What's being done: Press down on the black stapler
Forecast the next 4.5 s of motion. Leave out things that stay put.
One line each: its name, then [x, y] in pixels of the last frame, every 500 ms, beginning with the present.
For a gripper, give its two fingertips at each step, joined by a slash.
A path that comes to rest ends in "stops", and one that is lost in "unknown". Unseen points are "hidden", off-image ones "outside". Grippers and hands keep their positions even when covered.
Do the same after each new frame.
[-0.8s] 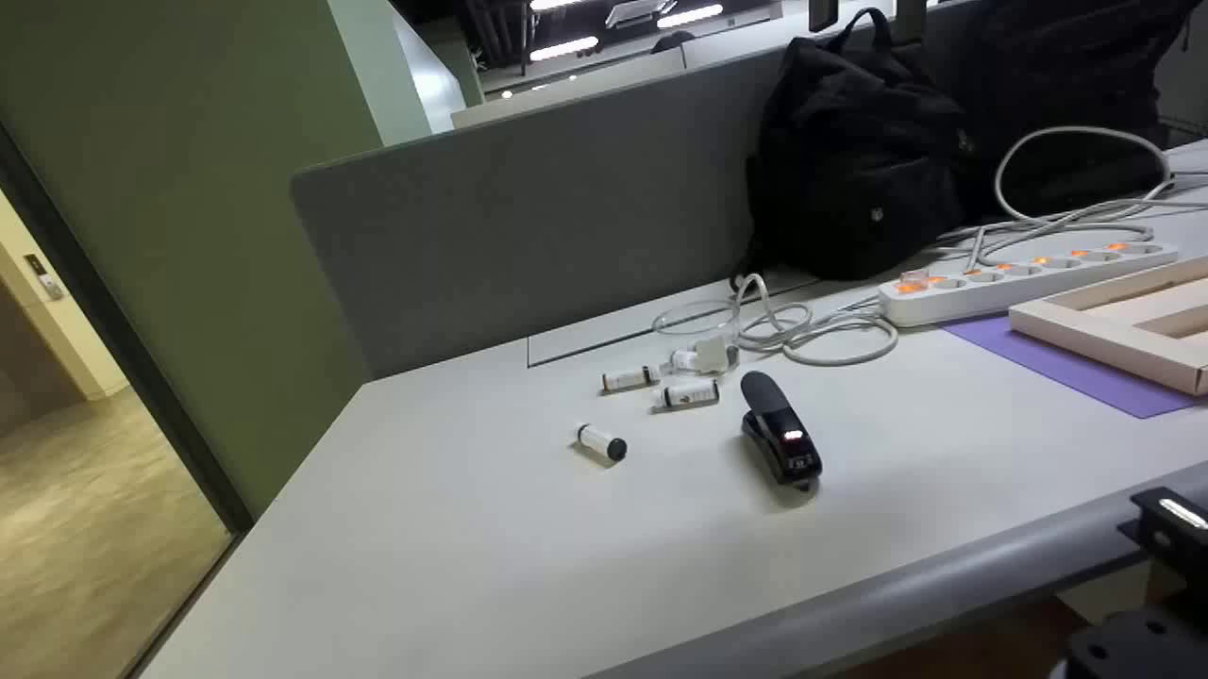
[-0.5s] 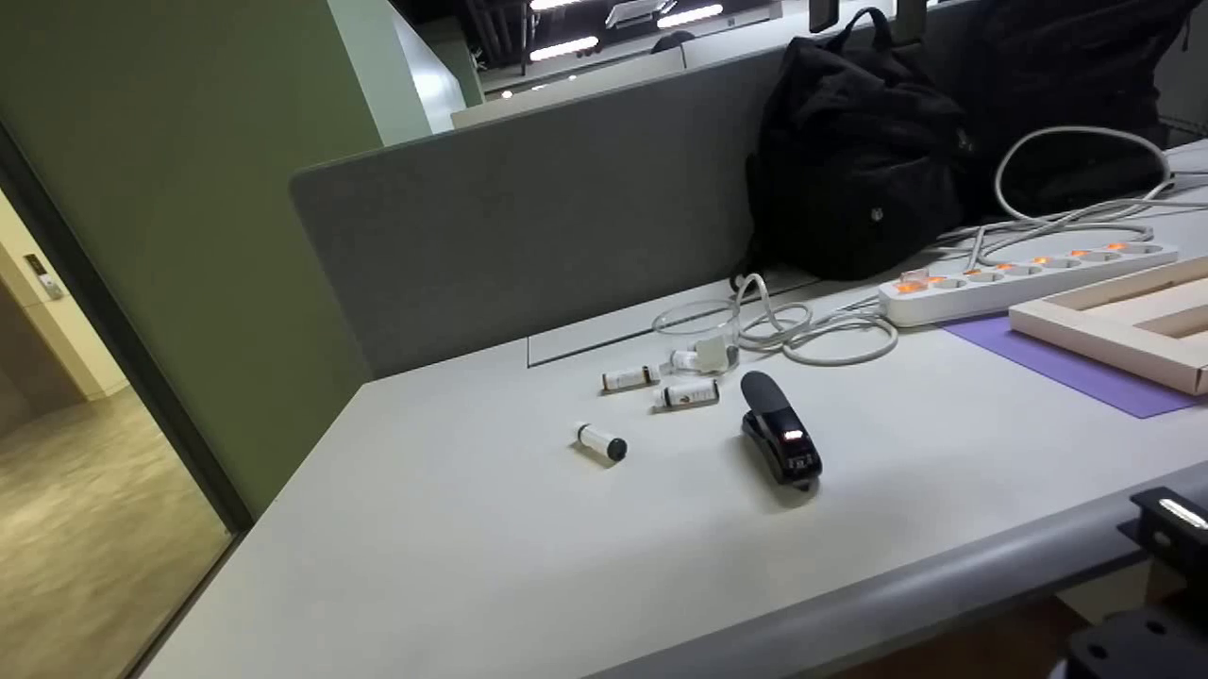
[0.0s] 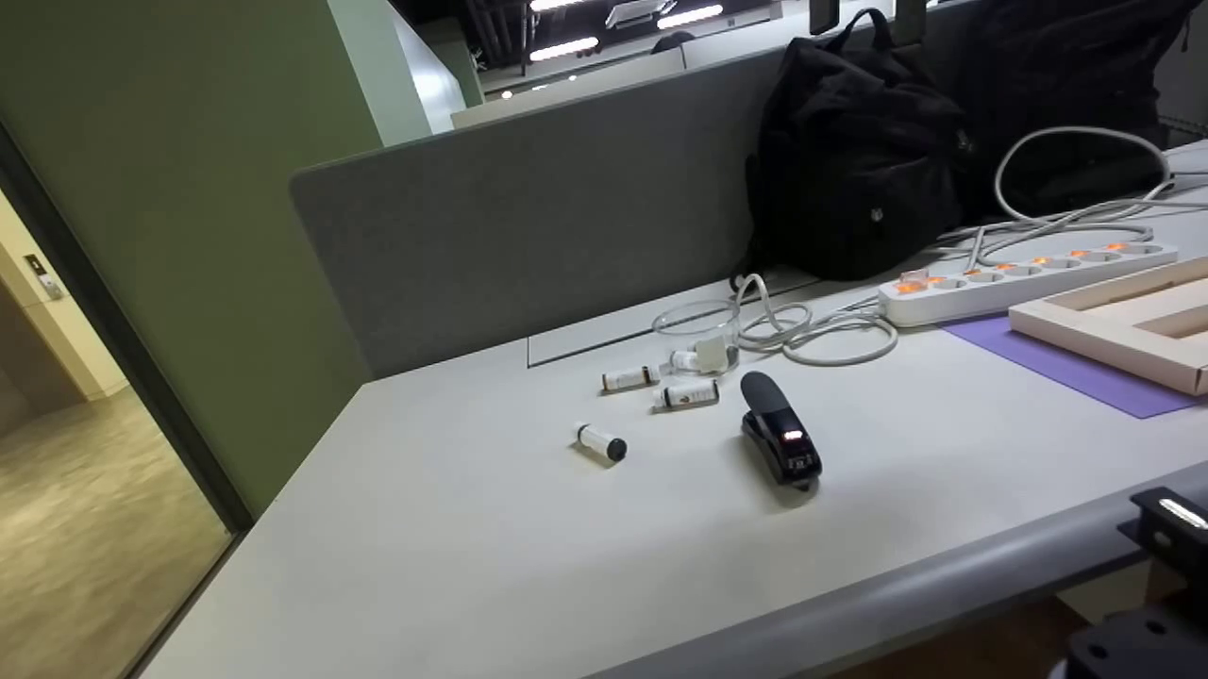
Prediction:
black robot gripper: outside outside [729, 303]/[739, 297] [725, 347]/[733, 342] [731, 344]/[738, 339] [750, 356]/[755, 351] [766, 379]/[772, 373] [766, 383]/[773, 378] stops

